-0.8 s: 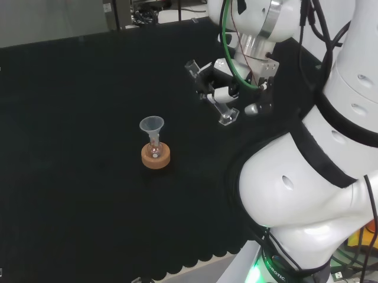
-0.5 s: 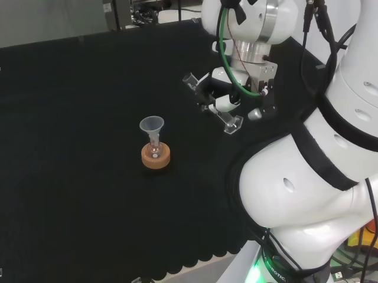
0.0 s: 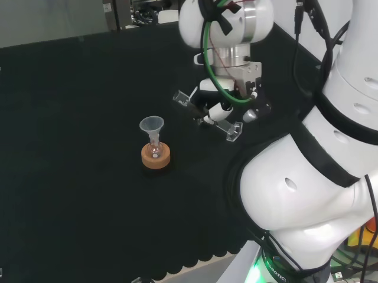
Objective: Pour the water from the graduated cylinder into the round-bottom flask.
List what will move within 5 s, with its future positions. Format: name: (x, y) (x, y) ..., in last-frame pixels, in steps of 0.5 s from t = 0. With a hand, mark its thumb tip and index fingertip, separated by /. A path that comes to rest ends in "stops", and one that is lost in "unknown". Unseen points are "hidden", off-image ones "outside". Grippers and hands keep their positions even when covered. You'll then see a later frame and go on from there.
clear graduated cylinder: (207, 116) (200, 121) (198, 123) (198, 123) (198, 120) (199, 119) (200, 119) (199, 118) (198, 117) stops
white and black robot hand: (206, 120)/(191, 110) (198, 126)/(182, 117) (197, 127)/(182, 120) (196, 127)/(182, 121) (196, 125)/(182, 119) (196, 123)/(182, 117) (197, 123)/(183, 118) (196, 123)/(182, 118) stops

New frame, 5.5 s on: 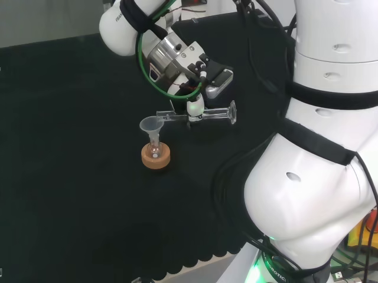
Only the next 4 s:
clear graduated cylinder: (197, 115) (198, 113) (197, 111) (197, 111) (197, 112) (197, 112) (197, 111) (197, 108) (198, 104)
white and black robot hand: (193, 120)/(179, 117) (194, 119)/(180, 116) (193, 118)/(178, 114) (193, 118)/(178, 115) (193, 118)/(178, 115) (193, 118)/(178, 115) (192, 117)/(178, 113) (194, 113)/(180, 108) (196, 109)/(183, 102)

